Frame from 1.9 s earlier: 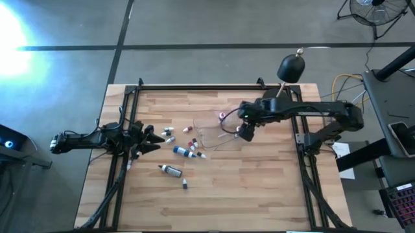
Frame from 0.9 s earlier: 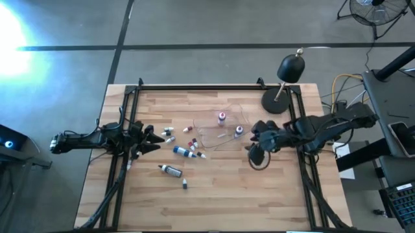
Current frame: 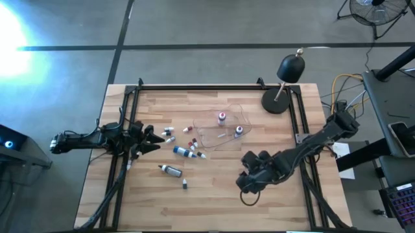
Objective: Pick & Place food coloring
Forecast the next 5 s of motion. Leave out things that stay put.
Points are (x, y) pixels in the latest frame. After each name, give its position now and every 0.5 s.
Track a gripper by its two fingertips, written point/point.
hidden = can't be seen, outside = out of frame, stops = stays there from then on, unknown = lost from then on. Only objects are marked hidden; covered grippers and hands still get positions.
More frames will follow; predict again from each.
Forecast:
small dark food coloring bottle: (135, 156) (135, 156) (135, 156) (135, 156) (135, 156) (135, 156) (135, 156) (135, 156) (135, 156) (153, 146) (174, 134)
robot's left gripper: (163, 141)/(160, 147) (161, 133)/(158, 135) (154, 111)/(151, 110) (156, 114)/(156, 113) (154, 141)/(159, 145) (145, 149)/(150, 154) (138, 154)/(142, 159) (137, 157)/(140, 163) (140, 156)/(142, 159) (146, 154)/(146, 156) (166, 130)/(167, 131)
robot's right gripper: (241, 174)/(247, 167) (240, 165)/(245, 158) (239, 152)/(243, 145) (238, 146)/(243, 140) (232, 140)/(238, 135) stops

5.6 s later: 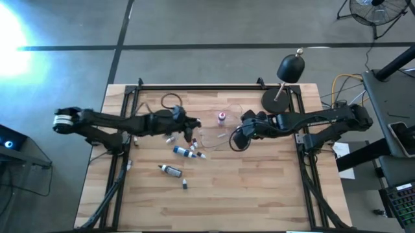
large black food coloring bottle: (171, 170) (171, 170) (171, 170) (171, 170) (171, 171) (176, 168) (177, 168) (183, 168) (186, 168) stops
small dark food coloring bottle: (197, 121) (202, 127) (207, 134) (212, 140) stops
robot's left gripper: (199, 120)/(200, 121) (199, 122)/(202, 126) (168, 146)/(167, 153) (166, 163)/(163, 169) (167, 165)/(165, 171) (167, 168)/(167, 170) (168, 166)/(168, 170) (176, 164)/(175, 171) (177, 168)/(177, 175) (182, 169)/(183, 175) (184, 170)/(184, 173)
robot's right gripper: (237, 132)/(243, 127) (237, 134)/(243, 129) (238, 135)/(243, 129) (240, 137)/(245, 132) (240, 137)/(246, 132) stops

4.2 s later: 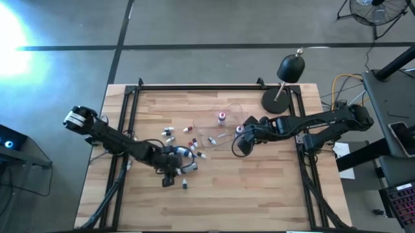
large black food coloring bottle: (187, 169) (188, 168) (180, 167) (155, 166) (140, 167) (148, 167) (151, 166) (160, 165) stops
robot's left gripper: (180, 169)/(180, 175) (182, 169)/(183, 175) (176, 167)/(176, 170) (135, 170)/(136, 173) (132, 173)/(133, 177) (143, 171)/(144, 175) (146, 170)/(147, 175) (151, 168)/(153, 174) (156, 163)/(157, 169) (160, 159)/(162, 164) (152, 159)/(157, 161)

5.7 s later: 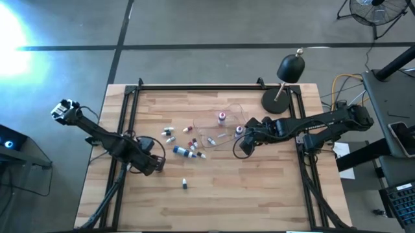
large black food coloring bottle: hidden hidden hidden hidden hidden hidden (163, 162) (182, 138) hidden hidden hidden
robot's left gripper: (152, 163)/(157, 164) (153, 161)/(157, 163) (154, 161)/(159, 166) (151, 163)/(158, 168) (155, 165)/(161, 169) (155, 166)/(159, 169) (159, 161)/(161, 163) (189, 125)/(191, 127) (201, 119)/(202, 122) stops
robot's right gripper: (245, 138)/(251, 133) (245, 138)/(250, 132) (245, 138)/(250, 132) (245, 138)/(250, 132) (245, 138)/(250, 132) (245, 138)/(250, 133) (244, 137)/(250, 132) (253, 133)/(260, 129) stops

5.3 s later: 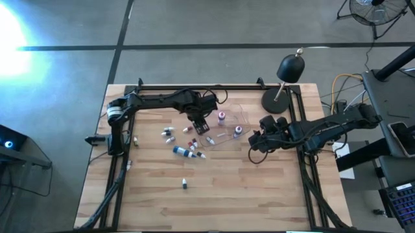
robot's left gripper: (197, 116)/(199, 121) (187, 108)/(190, 114) (170, 127)/(174, 132) (166, 128)/(171, 132) (167, 128)/(171, 132) (167, 128)/(171, 132) (176, 123)/(180, 128) (180, 125)/(183, 130) (185, 128)/(186, 133) stops

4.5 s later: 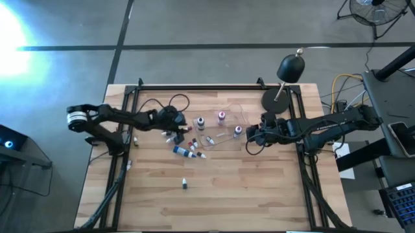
small red food coloring bottle: (188, 129) (188, 129) (187, 128) (187, 122) (191, 110) (209, 124) (218, 128) stops
robot's left gripper: (188, 124)/(189, 130) (187, 127)/(189, 132) (187, 128)/(188, 129) (184, 122)/(184, 123) (191, 110)/(191, 111) (205, 122)/(206, 124) (179, 120)/(181, 127) (141, 134)/(145, 139) (134, 155)/(137, 162) (133, 166)/(136, 172) (135, 165)/(140, 170)

